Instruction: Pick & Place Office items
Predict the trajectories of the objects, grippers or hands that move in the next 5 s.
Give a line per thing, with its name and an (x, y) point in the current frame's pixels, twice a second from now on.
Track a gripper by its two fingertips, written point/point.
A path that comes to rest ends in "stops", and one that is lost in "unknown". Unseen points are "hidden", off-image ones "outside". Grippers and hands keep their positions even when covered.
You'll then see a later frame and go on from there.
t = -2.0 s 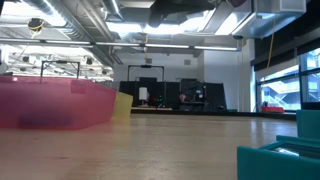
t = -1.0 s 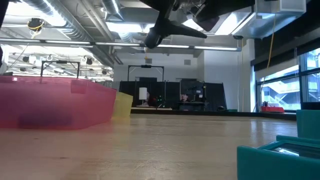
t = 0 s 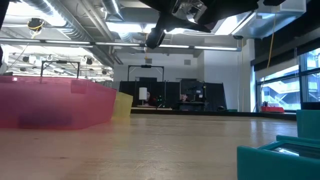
small purple item: (206, 20) (185, 38) (117, 66) hidden hidden hidden hidden hidden hidden hidden hidden
gray box: hidden hidden hidden hidden hidden hidden hidden hidden hidden (246, 53) (219, 33)
robot's left gripper: (211, 30)/(220, 15) (189, 50)/(197, 39) (112, 68)/(119, 69) (84, 97)/(91, 99) (82, 100)/(91, 103) (82, 96)/(92, 99) (104, 70)/(114, 71) (130, 15)/(140, 7) (138, 13)/(150, 3) (169, 26)/(173, 25) outside
robot's right gripper: (200, 23)/(196, 20) (242, 18)/(229, 22) (288, 22)/(268, 26) outside/(312, 48) outside outside outside outside outside (240, 65)/(236, 66) (198, 51)/(195, 50)

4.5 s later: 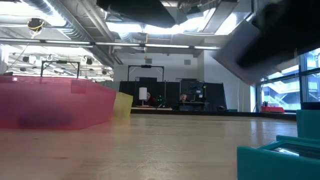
gray box: (246, 53) (219, 33) (192, 13) (187, 4) (186, 1) (144, 27) (104, 73) hidden hidden hidden hidden
robot's left gripper: (169, 26)/(173, 25) outside outside outside outside (154, 11)/(158, 9) (102, 76)/(106, 78) (100, 90)/(104, 92) (99, 89)/(106, 91) (125, 65)/(134, 62) (149, 40)/(156, 32)
robot's right gripper: (240, 65)/(236, 66) (198, 51)/(195, 50) (184, 26)/(182, 27) (176, 2)/(175, 5) outside/(175, 4) outside/(223, 3) outside/(267, 20) outside/(299, 30) outside outside outside

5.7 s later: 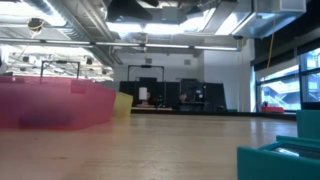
flat red case: hidden (284, 123) (284, 123) (284, 123) (284, 123) (277, 118) (261, 104) (227, 52) (208, 22) (207, 24) (208, 25)
robot's left gripper: (152, 19)/(158, 6) (150, 12)/outside (149, 13)/(155, 1) (150, 14)/(155, 2) (150, 13)/(155, 2) (149, 12)/(154, 0) (149, 12)/outside (158, 25)/(168, 8) (180, 28)/(191, 8) (198, 32)/(208, 10) (200, 27)/(205, 16)
robot's right gripper: outside outside outside (290, 117)/(285, 112) (287, 123)/(281, 120) (284, 128)/(280, 126) (269, 121)/(268, 120) (216, 50)/(215, 50) (204, 18)/(202, 21) (201, 22)/(199, 24) (202, 24)/(200, 26)

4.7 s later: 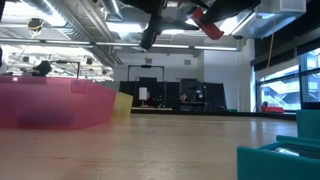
flat red case: (207, 24) (209, 25) (209, 25) (202, 34) (144, 33) (86, 45) (67, 73) (69, 80) hidden hidden hidden
teal box: (312, 125) (312, 125) (312, 125) (312, 125) (312, 125) (312, 125) (312, 125) (312, 125) (312, 125) (313, 125) (304, 105)
robot's left gripper: (199, 29)/(208, 10) (200, 27)/(205, 17) (200, 27)/(204, 19) (199, 31)/(202, 24) (161, 38)/(164, 30) (84, 52)/(86, 49) (78, 76)/(79, 75) (80, 76)/(82, 76) (79, 76)/(83, 75) (86, 74)/(91, 73) (127, 44)/(134, 39)
robot's right gripper: (201, 22)/(200, 24) (201, 25)/(199, 27) (202, 23)/(198, 29) (225, 30)/(220, 39) (273, 15)/(256, 36) (296, 15)/(273, 39) (313, 60)/(293, 75) (315, 68)/(297, 86) (314, 74)/(316, 101) outside/(317, 136) outside

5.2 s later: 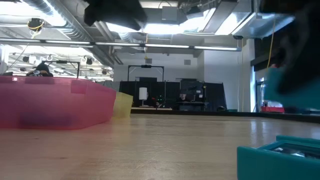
teal box: (295, 89) (236, 34) (201, 1) hidden hidden hidden hidden (62, 72) (62, 84) hidden hidden
robot's left gripper: (140, 30)/(147, 23) (149, 21)/(154, 15) (175, 11)/(182, 3) outside outside outside outside (85, 69)/(87, 68) (57, 100)/(59, 102) (55, 100)/(58, 102) (89, 72)/(91, 72)
robot's right gripper: (284, 94)/(280, 96) (200, 15)/(201, 18) outside outside outside outside outside outside outside outside outside

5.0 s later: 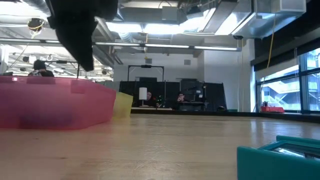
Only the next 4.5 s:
robot's left gripper: (89, 72)/(91, 72) (98, 65)/(100, 65) (101, 63)/(103, 64) (115, 58)/(118, 57) (162, 5)/outside outside outside outside outside outside
robot's right gripper: outside outside outside outside (269, 32)/(270, 37) outside outside outside outside outside

